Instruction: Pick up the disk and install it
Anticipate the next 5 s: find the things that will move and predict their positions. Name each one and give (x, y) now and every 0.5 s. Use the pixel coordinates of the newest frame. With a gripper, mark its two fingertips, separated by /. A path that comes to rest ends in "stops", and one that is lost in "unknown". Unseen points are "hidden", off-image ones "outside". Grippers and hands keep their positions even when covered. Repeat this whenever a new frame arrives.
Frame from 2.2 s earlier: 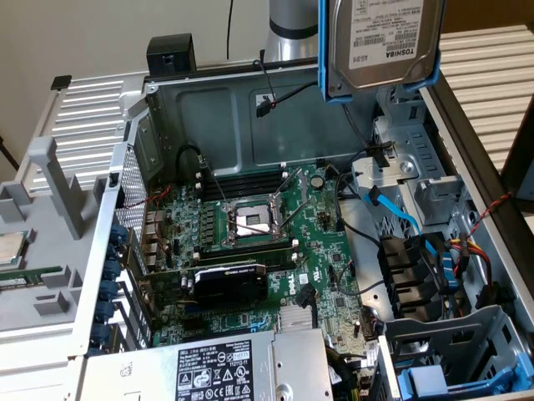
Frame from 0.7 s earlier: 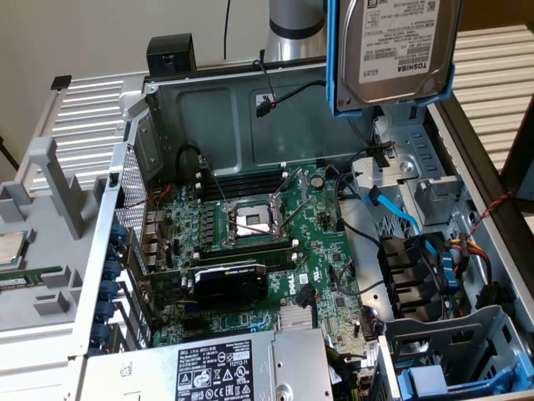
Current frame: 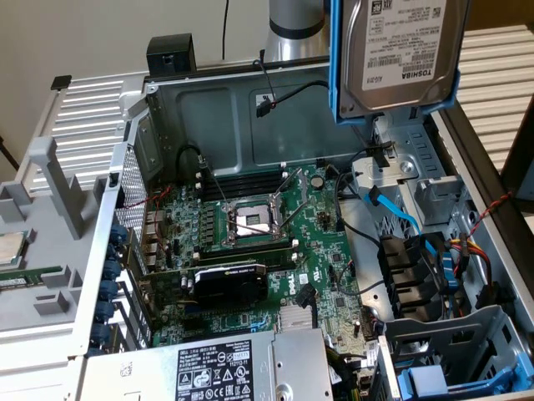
Toshiba hard disk in blue caddy: (401, 0) (404, 2) (408, 5) (411, 8) (415, 7) (420, 4) (425, 2) (430, 0) (437, 8) (445, 17) (453, 28)

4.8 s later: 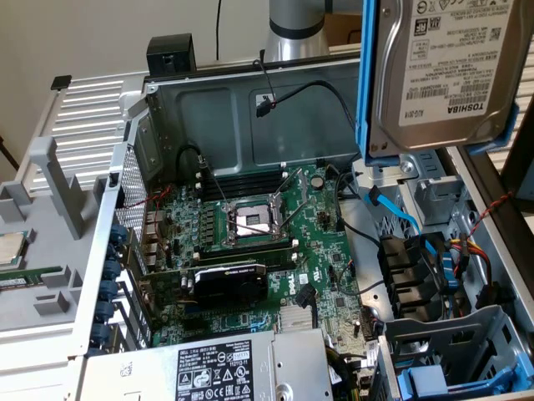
Toshiba hard disk in blue caddy: (450, 23) (458, 35) (466, 49) (475, 61) (485, 71) (496, 79) (504, 89) (515, 93) (530, 91) (532, 92) (532, 93)
black robot gripper: outside outside outside outside outside outside outside (515, 11)/(505, 2) (531, 9)/(522, 0) outside outside

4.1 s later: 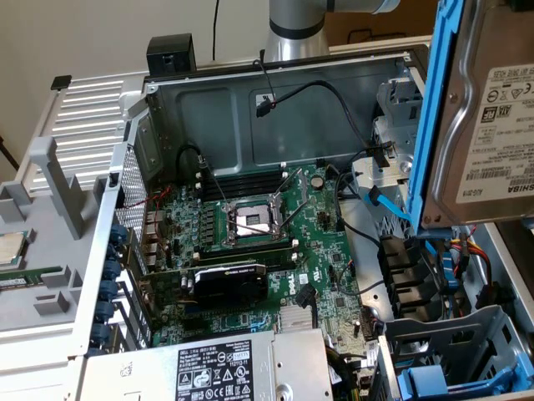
Toshiba hard disk in blue caddy: (532, 90) (532, 92) (532, 94) (532, 96) (532, 97) (532, 112) (532, 130) (532, 150) (532, 170) (532, 189) (532, 207)
black robot gripper: (532, 8)/(525, 0) outside outside outside outside outside outside outside outside outside (532, 165)/(532, 147)

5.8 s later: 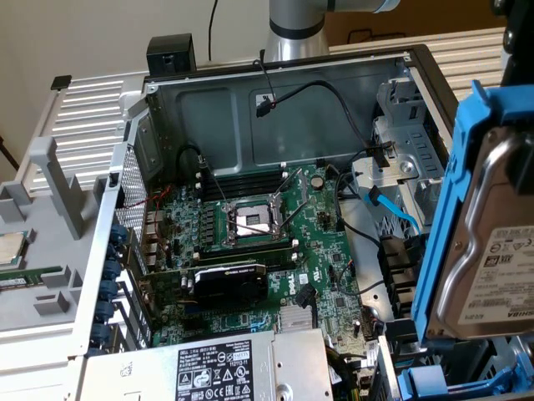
Toshiba hard disk in blue caddy: (531, 228) (522, 238) (511, 243) (500, 244) (494, 245) (491, 245) stops
black robot gripper: (532, 195)/(527, 176) (529, 209)/(520, 191) (520, 216)/(509, 198) (508, 218)/(498, 200) (501, 220)/(492, 202) (497, 220)/(488, 202) stops

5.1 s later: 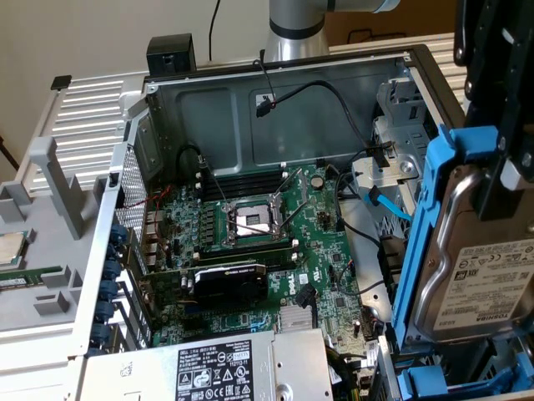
Toshiba hard disk in blue caddy: (488, 242) (487, 243) (486, 244) (484, 247) (483, 249) (482, 251) (481, 253) (479, 255) stops
black robot gripper: (495, 217)/(486, 200) (495, 218)/(485, 200) (493, 221)/(484, 203) (492, 224)/(483, 207) (491, 228)/(482, 210) (490, 230)/(481, 213) (489, 233)/(480, 215) (487, 235)/(479, 218) (486, 238)/(478, 220) stops

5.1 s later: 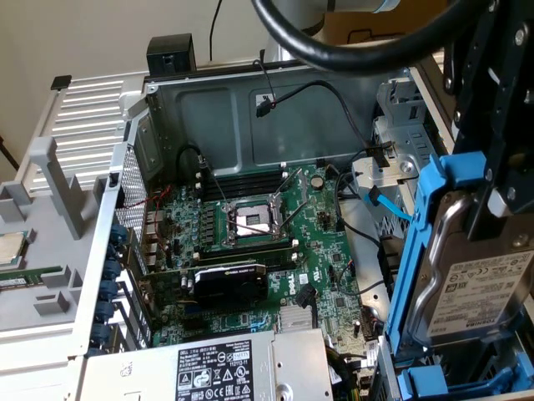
Toshiba hard disk in blue caddy: (477, 258) (476, 260) (475, 261) (475, 262) (475, 263) (476, 265) stops
black robot gripper: (485, 240)/(476, 222) (484, 242)/(475, 224) (483, 244)/(475, 226) (483, 246)/(475, 228) (483, 248)/(475, 230) (484, 249)/(476, 231) (484, 250)/(476, 232) stops

